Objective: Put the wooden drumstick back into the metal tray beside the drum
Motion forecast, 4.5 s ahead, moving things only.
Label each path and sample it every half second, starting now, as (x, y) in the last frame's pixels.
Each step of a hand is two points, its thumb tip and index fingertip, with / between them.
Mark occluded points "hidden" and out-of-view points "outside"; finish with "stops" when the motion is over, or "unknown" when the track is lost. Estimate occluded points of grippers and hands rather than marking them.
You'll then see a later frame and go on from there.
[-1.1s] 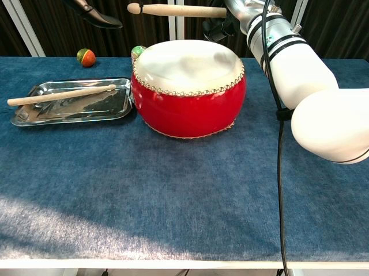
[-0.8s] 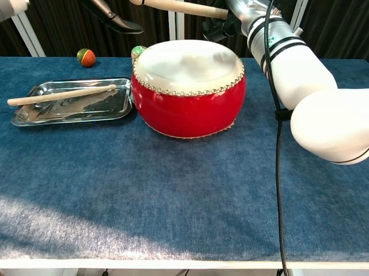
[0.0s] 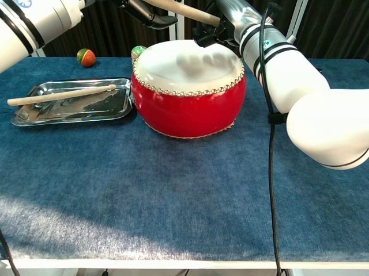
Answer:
wooden drumstick: (186, 11) (186, 14) (188, 13) (192, 13) (189, 5) (169, 10) (90, 21) (40, 60) (42, 90) (45, 106)
left robot hand: (176, 20)/(172, 0) (186, 11)/(177, 0) (184, 9)/(180, 2) (182, 9)/(178, 2) (171, 1)/(165, 0) (145, 4)/(139, 0) (60, 16)/(54, 12) (14, 56)/(12, 49) (21, 85)/(24, 82) (17, 91)/(24, 73)
right robot hand: (196, 40)/(205, 10) (194, 41)/(203, 13) (196, 40)/(205, 10) (193, 41)/(206, 8) (198, 41)/(224, 2) (231, 22)/(262, 0) (296, 2)/(326, 0) outside outside outside

